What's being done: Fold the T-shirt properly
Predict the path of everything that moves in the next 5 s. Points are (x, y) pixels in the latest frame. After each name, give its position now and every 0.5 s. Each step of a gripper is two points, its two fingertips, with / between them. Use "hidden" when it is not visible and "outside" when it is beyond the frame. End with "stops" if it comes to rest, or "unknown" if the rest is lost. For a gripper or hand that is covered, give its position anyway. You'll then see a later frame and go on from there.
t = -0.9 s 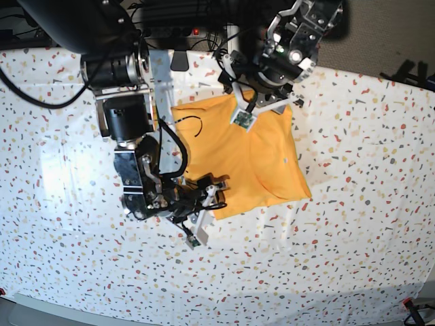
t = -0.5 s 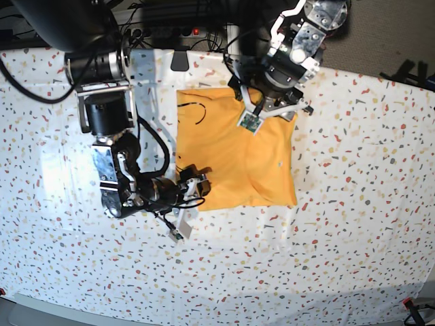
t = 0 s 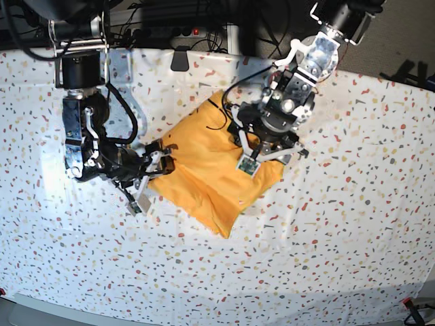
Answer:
robot's left gripper: (267, 144)/(246, 131) (273, 170)/(254, 154) (276, 185)/(257, 169) (278, 186)/(259, 170) (279, 198)/(259, 182) (316, 202)/(293, 189) (360, 156)/(336, 145) (395, 100)/(373, 93) (387, 16)/(367, 7) outside outside
robot's right gripper: (177, 169)/(164, 176) (168, 158)/(155, 163) (209, 159)/(196, 163) (191, 157)/(178, 162) (143, 182)/(134, 181) (117, 151)/(108, 152) (112, 101)/(100, 107) (42, 76)/(28, 78) (63, 11)/(49, 15) outside outside

